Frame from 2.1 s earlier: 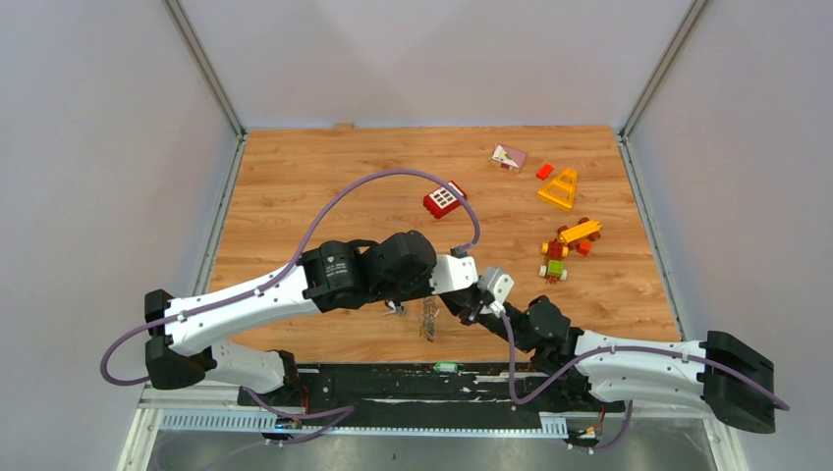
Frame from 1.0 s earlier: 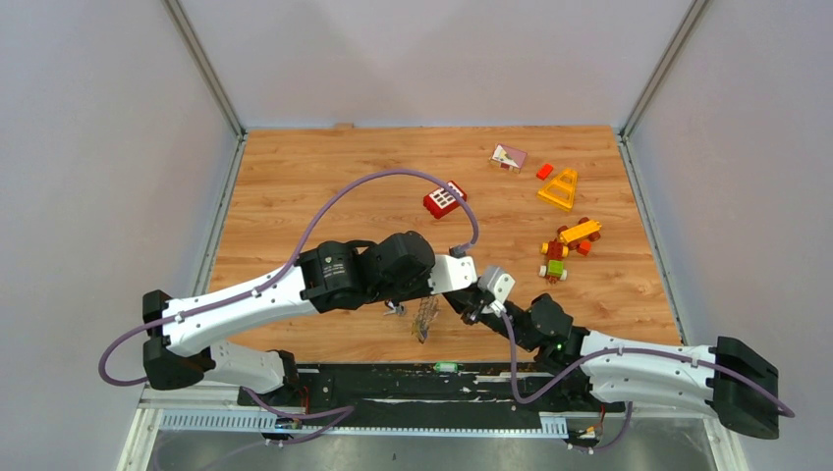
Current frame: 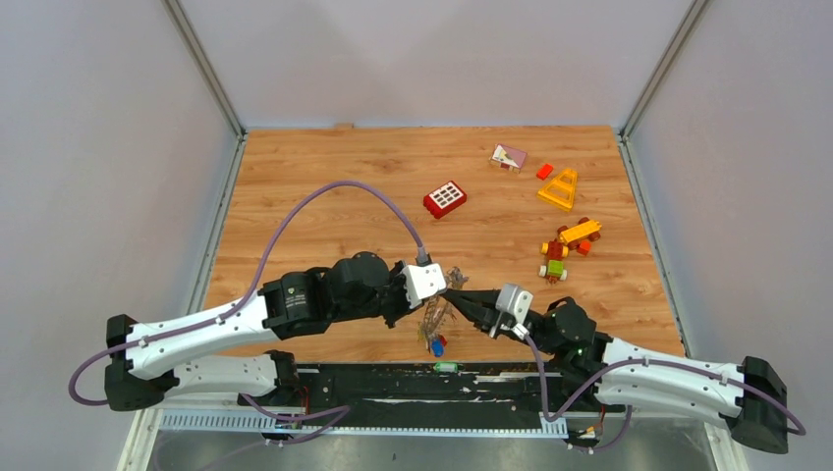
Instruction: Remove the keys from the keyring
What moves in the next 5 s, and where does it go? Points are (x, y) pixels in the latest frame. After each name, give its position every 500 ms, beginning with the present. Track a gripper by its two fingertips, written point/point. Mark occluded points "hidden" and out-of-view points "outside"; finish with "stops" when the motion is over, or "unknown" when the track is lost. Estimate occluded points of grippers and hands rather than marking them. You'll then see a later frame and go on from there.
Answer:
large metal keyring with keys: (441, 307) (442, 320) (445, 320) (448, 320) (445, 326) (444, 330) (445, 331) (445, 331) (446, 330) (445, 333) (431, 333)
robot's left gripper: (428, 298)/(428, 298) (423, 293)/(428, 315) (436, 320)/(436, 324) (446, 326)/(446, 326) (443, 319)/(443, 319) (442, 316)/(442, 316) (444, 317)/(444, 318) (444, 313)/(445, 323) (445, 317)/(445, 321) (446, 320)/(446, 320) (430, 318)/(430, 318)
robot's right gripper: (439, 291)/(440, 289) (446, 301)/(446, 299) (448, 305)/(448, 303) (449, 308)/(450, 306) (449, 315)/(449, 312) (450, 317)/(450, 314) (450, 318)/(450, 316) (448, 319)/(449, 317) (446, 319)/(447, 317) (446, 319)/(447, 316) (457, 323)/(460, 308)

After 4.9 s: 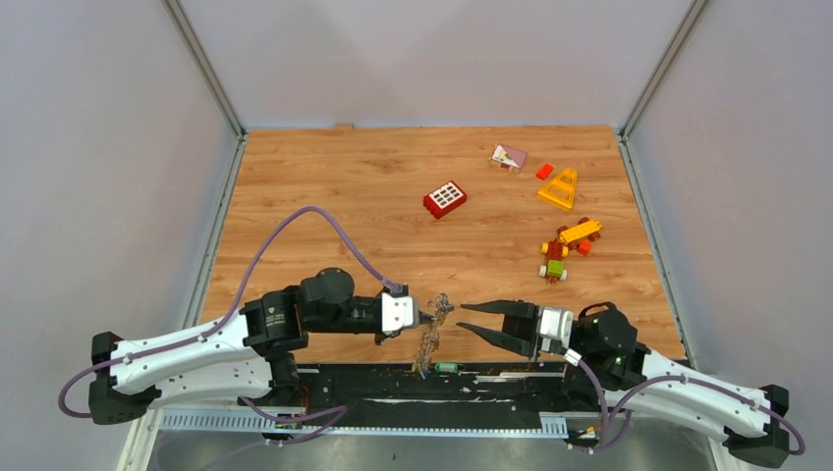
large metal keyring with keys: (432, 333) (424, 328) (422, 328) (414, 335) (411, 333) (422, 328) (422, 327) (429, 330) (427, 332) stops
robot's left gripper: (432, 319)/(432, 319) (422, 311)/(422, 311) (414, 314)/(414, 314) (412, 316)/(412, 316) (410, 320)/(410, 320) (422, 314)/(422, 314) (424, 313)/(424, 313) (425, 316)/(425, 316) (424, 318)/(424, 318) stops
robot's right gripper: (456, 323)/(459, 308) (445, 326)/(446, 315) (462, 318)/(464, 308) (462, 315)/(464, 309) (460, 321)/(461, 315) (454, 324)/(455, 311) (440, 320)/(441, 308) (431, 329)/(431, 314) stops

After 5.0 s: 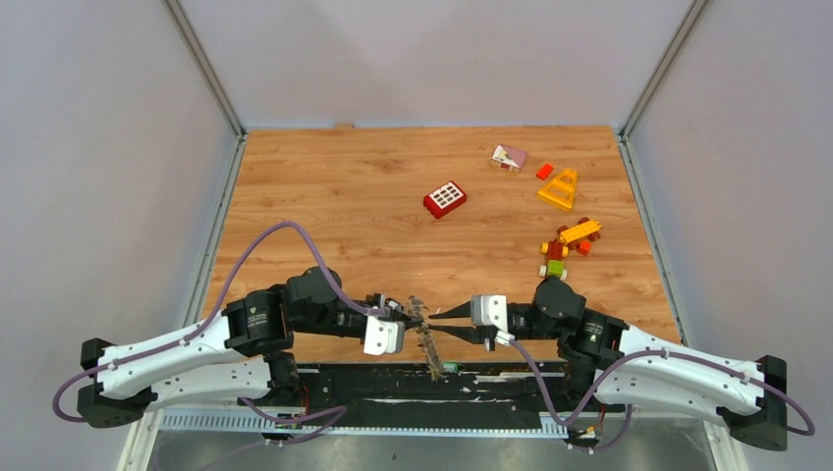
large metal keyring with keys: (426, 337) (427, 337) (426, 337) (427, 335) (440, 332) (445, 336) (449, 351) (452, 370) (458, 381) (457, 380) (445, 345)
robot's left gripper: (422, 323)/(422, 323) (424, 324)/(424, 324) (425, 327)/(425, 327) (428, 319)/(425, 337) (424, 314)/(420, 339) (431, 327)/(428, 339) (432, 331)/(429, 343) (430, 337)/(427, 348) (429, 339)/(426, 350) (429, 338)/(425, 350) (416, 310)/(417, 326)
robot's right gripper: (428, 326)/(428, 318) (428, 326)/(428, 319) (428, 325)/(428, 320) (429, 322)/(429, 320) (441, 319)/(441, 317) (448, 322)/(448, 320) (454, 338)/(454, 336) (457, 359)/(456, 358) (463, 370)/(463, 369) (465, 370)/(465, 368) (450, 333)/(450, 331)

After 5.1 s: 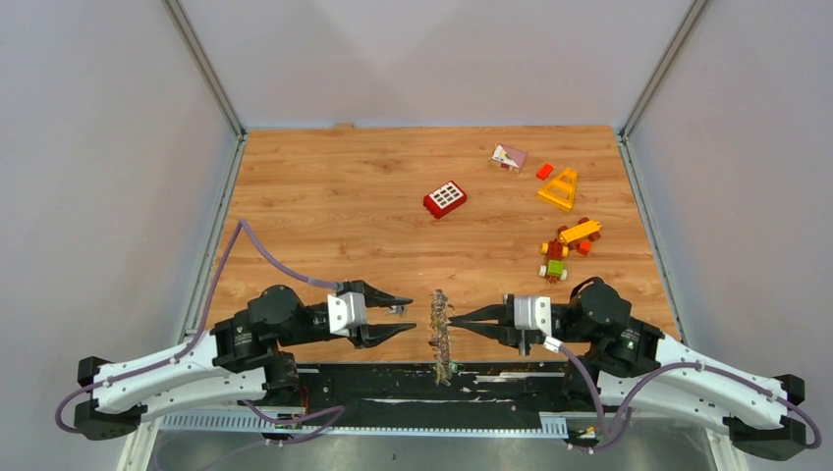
large metal keyring with keys: (441, 336) (448, 338) (444, 347) (444, 347) (444, 349) (445, 346) (444, 341) (439, 336) (426, 321) (402, 300) (404, 302)
robot's left gripper: (414, 303)/(417, 323) (431, 313)/(433, 338) (441, 323)/(441, 347) (448, 335)/(446, 354) (447, 342)/(447, 345) (442, 340)/(442, 340) (430, 327)/(430, 327) (423, 321)/(423, 321) (420, 304)/(420, 304) (413, 284)/(413, 284) (413, 287)/(413, 287)
robot's right gripper: (448, 322)/(448, 320) (449, 327)/(449, 325) (447, 336)/(447, 333) (447, 335)/(447, 333) (448, 335)/(448, 333) (450, 335)/(450, 333) (447, 329)/(447, 327) (442, 324)/(442, 322) (443, 313)/(444, 310) (447, 309)/(449, 299) (427, 310)/(429, 301)

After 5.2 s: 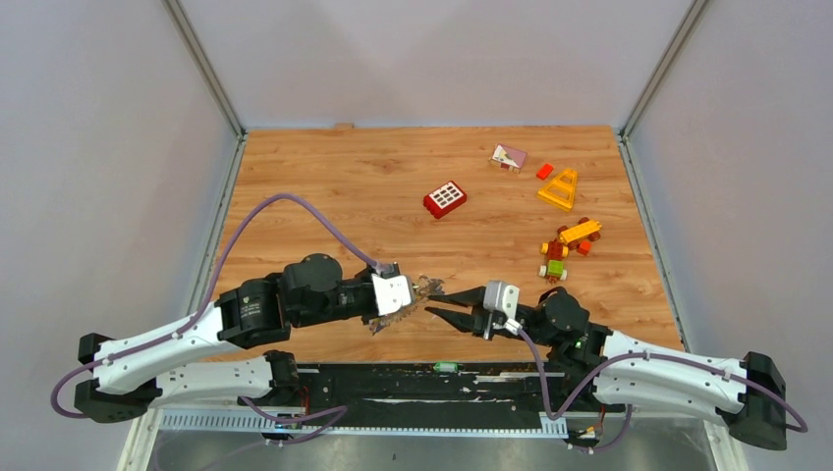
large metal keyring with keys: (405, 303) (420, 316) (418, 314) (422, 312) (425, 312) (429, 309) (440, 311) (438, 308) stops
robot's left gripper: (414, 288)/(414, 288) (415, 288)/(415, 288) (415, 289)/(415, 289) (415, 289)/(415, 289) (411, 286)/(411, 286) (422, 291)/(422, 291) (428, 298)/(428, 298) (427, 296)/(427, 296) (425, 290)/(425, 290) (425, 285)/(425, 285) (430, 284)/(430, 284)
robot's right gripper: (425, 307)/(427, 298) (419, 302)/(422, 292) (417, 295)/(419, 289) (417, 292)/(418, 291) (423, 292)/(423, 290) (433, 294)/(434, 292) (440, 290)/(440, 288) (442, 285)/(443, 283) stops

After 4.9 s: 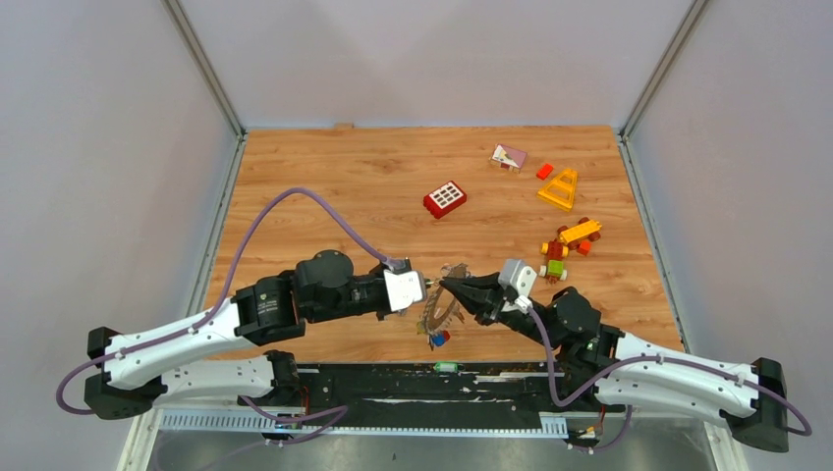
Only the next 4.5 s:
large metal keyring with keys: (444, 303) (431, 302) (430, 310) (436, 302) (431, 302) (426, 302) (427, 299) (429, 299) (426, 301) (420, 302)
robot's right gripper: (441, 279)/(442, 277) (438, 279)/(440, 276) (446, 283)/(452, 273) (446, 287)/(451, 277) (434, 290)/(437, 282) stops

